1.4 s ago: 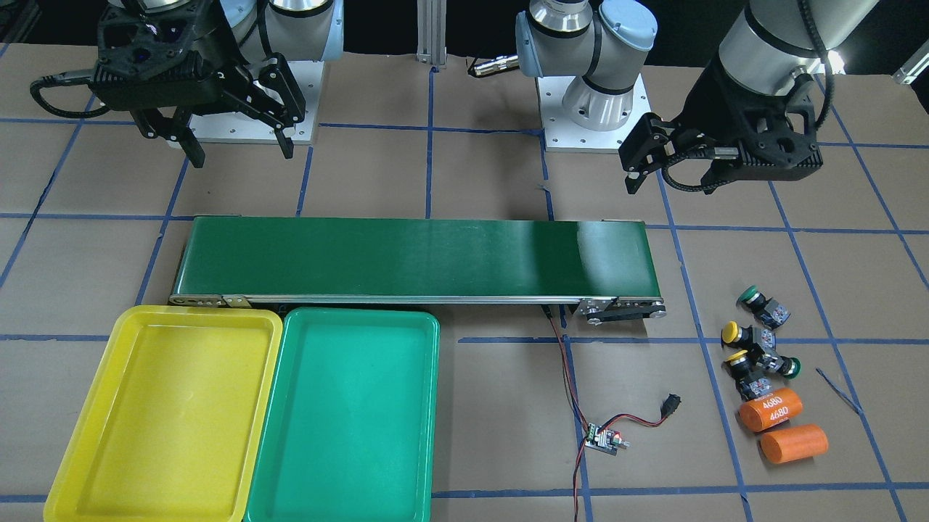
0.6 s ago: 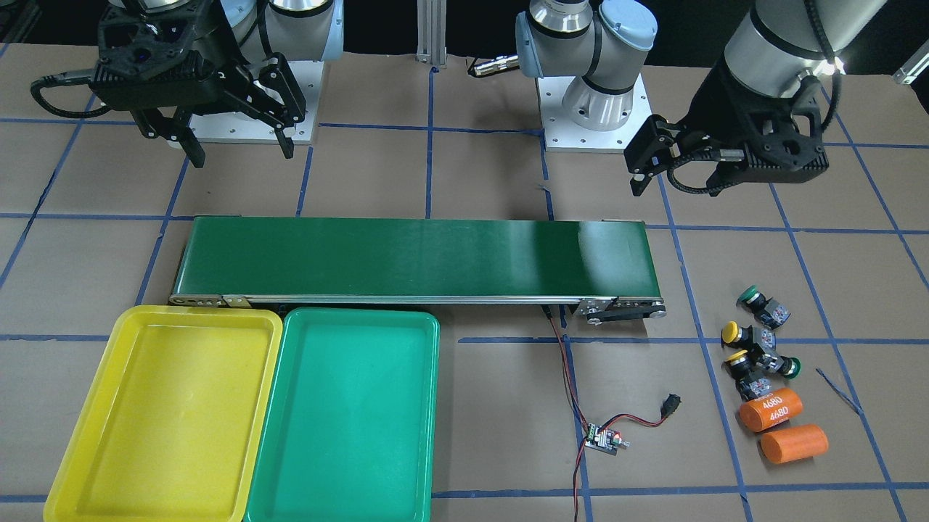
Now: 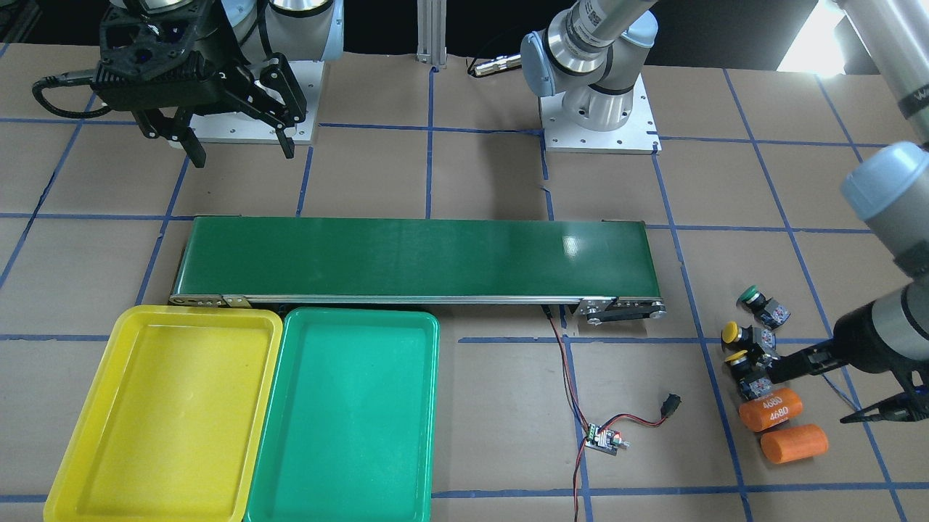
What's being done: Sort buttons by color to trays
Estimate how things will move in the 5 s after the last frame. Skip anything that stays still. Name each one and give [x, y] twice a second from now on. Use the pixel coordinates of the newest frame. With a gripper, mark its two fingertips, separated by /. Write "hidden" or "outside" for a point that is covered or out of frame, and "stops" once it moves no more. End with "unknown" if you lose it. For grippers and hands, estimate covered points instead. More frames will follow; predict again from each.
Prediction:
orange cylinder marked 4680: [771, 410] [771, 410] [771, 410] [771, 410] [769, 409] [768, 407] [764, 402] [700, 334] [642, 280] [601, 253] [589, 250]
robot's left gripper: [820, 361]/[769, 374] [820, 386]/[771, 398] [812, 404]/[764, 413] [807, 406]/[760, 416] [800, 405]/[754, 417] [792, 402]/[749, 413] [786, 393]/[741, 402] [709, 309]/[658, 309] [640, 250]/[591, 244] [627, 243]/[578, 235] [649, 255]/[596, 249]

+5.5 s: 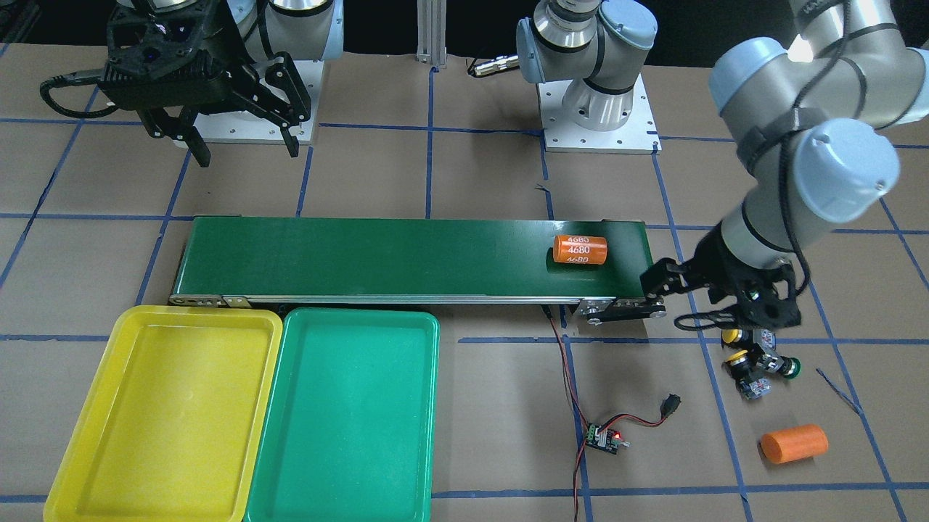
orange cylinder marked 4680: [579, 249] [570, 249] [560, 249] [550, 249] [539, 249] [528, 249] [519, 249] [510, 249] [500, 249] [491, 249] [481, 249]
plain orange cylinder: [794, 444] [794, 444] [794, 444] [791, 440] [785, 430] [779, 421] [719, 362] [623, 269] [594, 254] [589, 254] [583, 255]
robot's left gripper: [763, 342]/[704, 350] [846, 411]/[792, 422] [842, 436]/[790, 445] [828, 440]/[778, 448] [813, 435]/[765, 444] [804, 426]/[757, 431] [720, 324]/[667, 319] [634, 258]/[585, 250] [614, 250]/[569, 248] [628, 253]/[577, 251] [714, 287]/[660, 280]

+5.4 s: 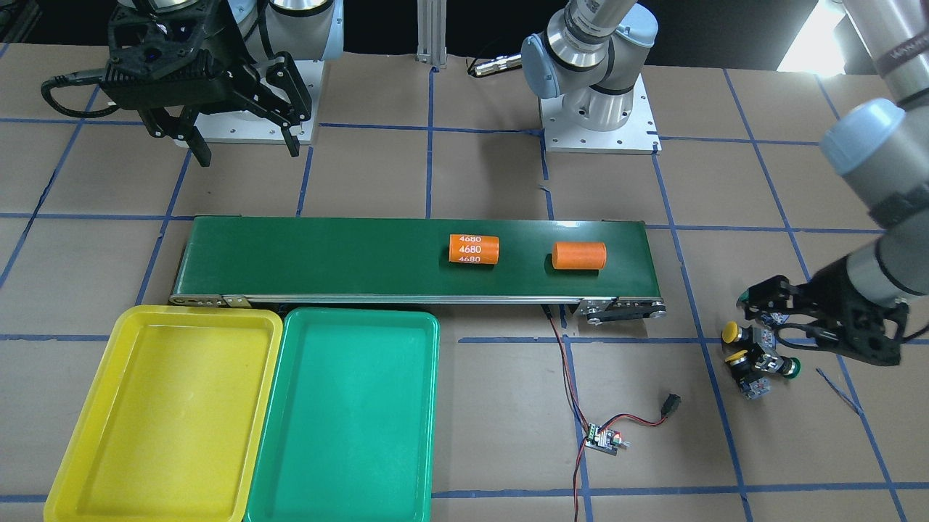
orange cylinder marked 4680: [473, 249] [464, 249] [455, 249] [445, 249] [436, 249] [426, 249] [416, 249] [406, 249] [395, 249] [384, 248] [374, 248]
plain orange cylinder: [578, 255] [569, 254] [560, 253] [551, 252] [543, 252] [534, 252] [524, 252] [513, 252] [502, 252] [492, 252] [481, 252]
green push button: [777, 365] [776, 365] [775, 364] [774, 364] [772, 363] [771, 362] [769, 362] [746, 344] [700, 308] [653, 272] [618, 259]
robot's left gripper: [800, 330]/[745, 313] [833, 367]/[785, 342] [820, 379]/[776, 355] [798, 369]/[758, 346] [796, 370]/[755, 348] [802, 369]/[760, 349] [785, 366]/[745, 347] [783, 366]/[748, 350] [771, 340]/[731, 325] [690, 272]/[650, 267] [613, 236]/[574, 237]

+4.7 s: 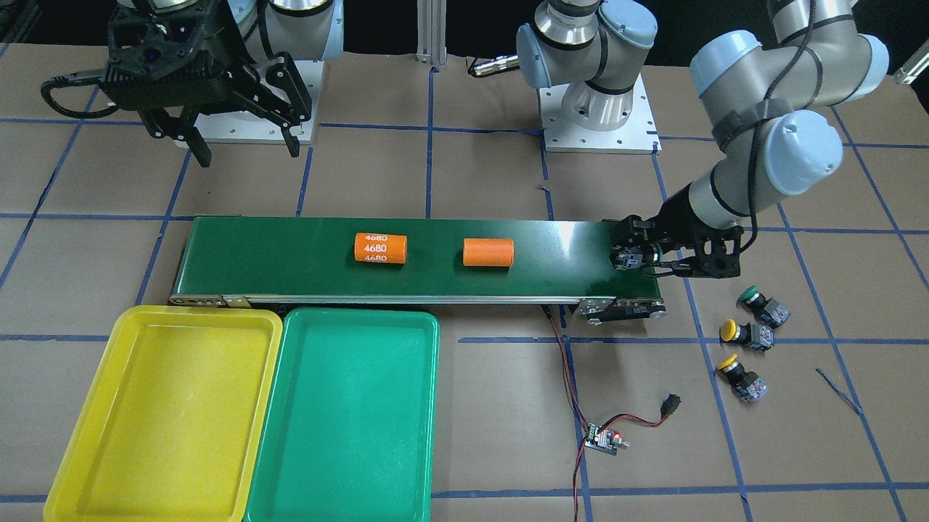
orange cylinder marked 4680: [380, 248] [370, 248] [360, 248] [349, 248] [338, 248] [329, 248] [317, 248] [305, 248] [293, 247] [283, 246] [272, 246]
plain orange cylinder: [488, 252] [477, 252] [467, 252] [457, 252] [447, 252] [438, 252] [426, 252] [414, 252] [403, 252] [392, 252] [381, 252]
green push button: [636, 258] [608, 259] [585, 259] [574, 257] [564, 257] [556, 257] [545, 257] [533, 257] [522, 257] [512, 257] [502, 257]
yellow push button: [742, 378] [742, 378] [742, 378] [742, 378] [742, 378] [742, 378] [743, 378] [743, 378] [742, 376] [731, 328] [688, 291]
robot's left gripper: [651, 252]/[612, 250] [607, 239]/[569, 241] [627, 252]/[580, 252] [710, 301]/[656, 292] [779, 369]/[724, 341] [775, 390]/[732, 349] [764, 394]/[723, 354] [763, 397]/[723, 357] [759, 389]/[724, 359] [753, 346]/[713, 325] [701, 266]/[661, 256]

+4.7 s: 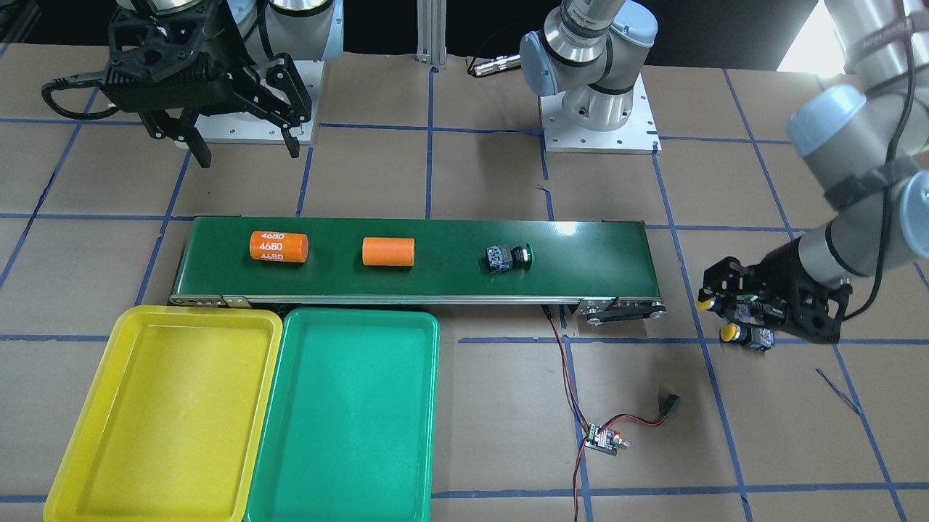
orange cylinder marked 4680: [279, 246] [268, 246] [257, 246] [247, 246] [237, 246] [227, 245] [216, 245] [203, 245] [188, 244] [169, 243] [149, 241]
plain orange cylinder: [388, 252] [377, 252] [367, 251] [357, 251] [348, 251] [338, 251] [328, 251] [318, 251] [308, 251] [298, 251] [289, 251]
green push button: [508, 257] [498, 257] [489, 257] [480, 257] [470, 257] [461, 257] [451, 257] [440, 257] [430, 257] [420, 256] [411, 256]
yellow push button: [726, 304] [666, 283] [606, 261] [583, 255] [574, 255] [565, 255] [556, 255] [545, 255] [535, 255] [526, 255] [517, 255]
robot's left gripper: [739, 313]/[699, 297] [668, 249]/[629, 243] [613, 244]/[575, 245] [615, 252]/[568, 257] [676, 276]/[622, 281] [772, 319]/[717, 321] [785, 339]/[735, 335] [772, 338]/[724, 329] stops
robot's right gripper: [293, 153]/[212, 162] [293, 153]/[212, 162] [294, 153]/[213, 162] [295, 153]/[214, 162] [297, 153]/[216, 162] [292, 157]/[212, 166] [287, 161]/[210, 170] [291, 207]/[221, 219] [297, 247]/[232, 270] [288, 232]/[240, 278] [284, 223]/[253, 275]

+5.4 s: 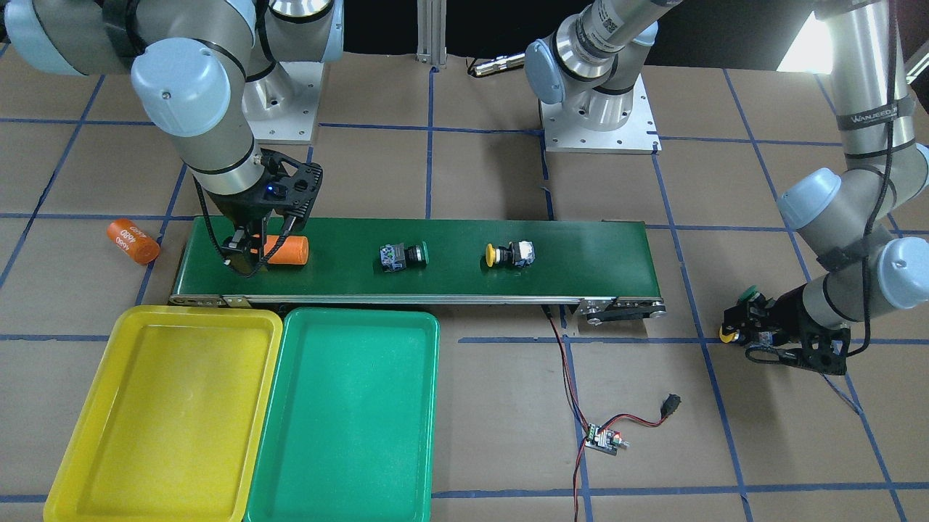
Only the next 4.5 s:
plain orange cylinder: [282, 251] [270, 250] [258, 249] [248, 249] [238, 249] [229, 248] [221, 248] [212, 248] [199, 248] [187, 248]
green push button: [404, 255] [393, 255] [383, 255] [373, 255] [364, 255] [355, 255] [348, 255] [340, 255] [327, 255] [316, 255]
yellow push button: [509, 255] [500, 255] [491, 255] [481, 255] [472, 255] [464, 255] [456, 255] [447, 255] [435, 255] [425, 255]
yellow push button: [748, 335] [725, 309] [678, 282] [589, 255] [578, 257] [567, 259] [559, 260] [550, 259] [539, 258] [528, 258]
robot's left gripper: [768, 341]/[723, 331] [756, 330]/[718, 322] [687, 278]/[645, 275] [604, 254]/[564, 255] [610, 254]/[560, 256] [688, 276]/[635, 277] [757, 288]/[706, 274] [780, 298]/[734, 274] [786, 321]/[742, 291] [784, 324]/[742, 293]
robot's right gripper: [286, 210]/[269, 259] [286, 208]/[281, 252] [276, 211]/[271, 256] [277, 213]/[272, 258] [278, 216]/[274, 261] [279, 218]/[275, 263] [279, 219]/[275, 263] [279, 219]/[275, 263] [281, 228]/[276, 272] [282, 232]/[277, 275]

